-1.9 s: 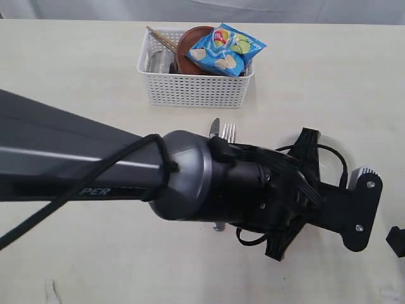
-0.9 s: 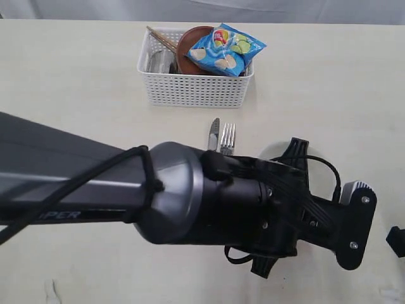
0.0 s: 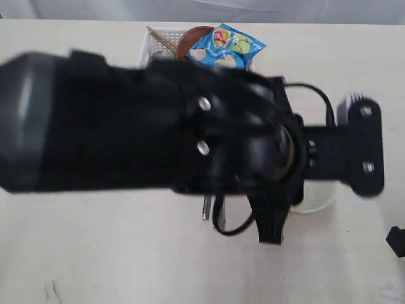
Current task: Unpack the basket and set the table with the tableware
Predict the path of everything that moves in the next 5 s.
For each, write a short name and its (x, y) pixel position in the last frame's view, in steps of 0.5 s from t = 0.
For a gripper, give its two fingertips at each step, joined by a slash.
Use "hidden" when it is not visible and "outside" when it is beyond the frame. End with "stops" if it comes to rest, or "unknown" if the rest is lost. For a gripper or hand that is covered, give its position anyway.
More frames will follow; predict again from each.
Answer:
brown plate: (202, 54) (202, 54) (202, 54) (202, 54) (204, 51) (198, 40) (185, 10) hidden (336, 83) (319, 86) (306, 94)
robot's left gripper: (286, 139)/(285, 181) outside/(203, 9) (178, 19)/(199, 18) (179, 39)/(195, 43) (195, 37)/(199, 38) (185, 16)/(189, 17) outside outside (321, 36)/(327, 37) (304, 57)/(309, 59) (291, 59)/(302, 64)

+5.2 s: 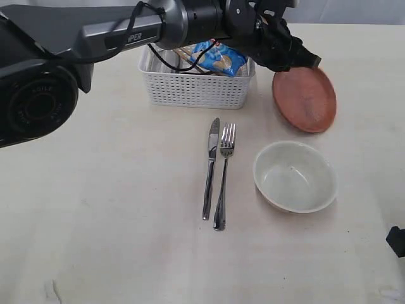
brown plate: (304, 98) (309, 116) (322, 121) (324, 114) (315, 104) (312, 103) (310, 103) (308, 103) (307, 101) stops
robot's left gripper: (289, 54)/(306, 61) (292, 48)/(304, 56) (260, 69)/(261, 69) outside outside outside outside outside outside outside outside
robot's right gripper: outside outside outside outside outside (401, 17)/outside (353, 95)/(379, 100) (337, 107)/(359, 112) (344, 99)/(348, 100) (343, 96)/(347, 97) (279, 19)/(313, 19)

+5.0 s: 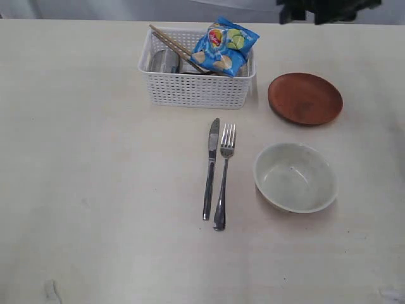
blue chip bag: (224, 47) (221, 48) (183, 42) (227, 27) (317, 52) (312, 84) (313, 87) (314, 91) stops
robot's right gripper: (279, 19)/(313, 19) (226, 41)/(257, 37) (215, 57)/(217, 56) (250, 11)/(250, 11) (358, 67)/(359, 67) (337, 98)/(337, 98) (323, 87)/(355, 89) (261, 25)/(293, 22) (180, 50)/(202, 38) (183, 70)/(201, 56) (191, 70)/(197, 65)

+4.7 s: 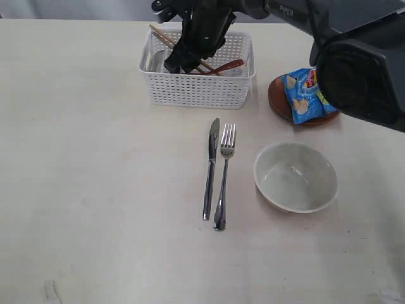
wooden chopstick: (188, 53) (189, 53) (194, 35) (185, 33) (155, 87) (140, 160) (142, 178) stops
wooden chopstick: (187, 60) (189, 58) (196, 42) (187, 40) (158, 94) (143, 169) (142, 190) (134, 194) stops
dark wooden spoon: (211, 71) (211, 72) (220, 73) (217, 77) (206, 82) (206, 82) hidden (206, 82) (206, 82) (206, 82) hidden
robot's right gripper: (185, 72)/(202, 57) (192, 68)/(197, 63) (193, 35)/(199, 29) (170, 17)/(177, 12) (158, 89)/(166, 83) (128, 170)/(136, 165) (131, 180)/(141, 174) (119, 138)/(142, 120) (198, 19)/(222, 10) (196, 69)/(212, 57) (208, 96)/(222, 84)

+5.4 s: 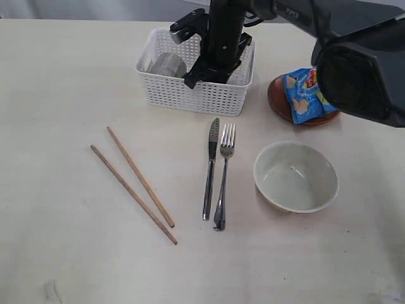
steel cup: (167, 68) (167, 68) (167, 68) (167, 68) (168, 70) (169, 73) (171, 71) (171, 49) (158, 37) (147, 51) (153, 60)
dark wooden spoon: hidden (204, 85) (204, 85) (204, 85) hidden hidden hidden (196, 82) hidden hidden hidden
robot's left gripper: outside outside outside outside outside outside outside outside (36, 33)/(37, 33) outside (155, 43)/(155, 43)
robot's right gripper: (209, 97)/(220, 88) (216, 73)/(216, 73) (161, 63)/(188, 53) (153, 62)/(186, 64) (149, 75)/(181, 78) (150, 91)/(191, 91) (155, 88)/(185, 84) (150, 62)/(182, 55) (150, 78)/(186, 53) (146, 93)/(181, 64) (144, 91)/(179, 61)

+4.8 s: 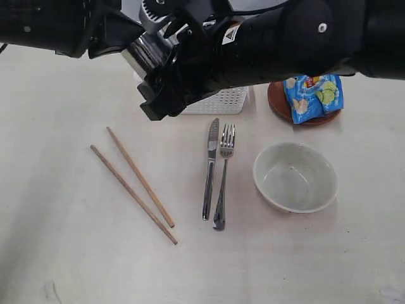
steel cup: (152, 58) (154, 63) (169, 68) (234, 69) (275, 41) (246, 46) (227, 52) (216, 47) (232, 52) (233, 65) (237, 76)
dark wooden spoon: hidden hidden hidden (196, 82) (193, 81) (179, 78) (166, 75) (172, 72) (167, 73) stops
white plastic basket: (194, 75) (194, 75) (194, 75) (194, 75) (190, 75) (175, 69) (159, 62) (162, 61) stops
robot's left gripper: (154, 43)/(154, 43) (165, 37)/(165, 37) (173, 62)/(173, 62) (162, 63)/(162, 63) (157, 58)/(157, 58) (155, 55)/(155, 55) (154, 54)/(154, 54) (157, 44)/(157, 44) stops
robot's right gripper: (144, 91)/(179, 61) (145, 98)/(179, 69) (147, 107)/(180, 79) (216, 86)/(251, 71) (253, 57)/(288, 50) (205, 62)/(237, 55) (212, 69)/(244, 59) (202, 64)/(235, 49) (215, 65)/(250, 53) (219, 79)/(252, 67) (222, 88)/(253, 78)

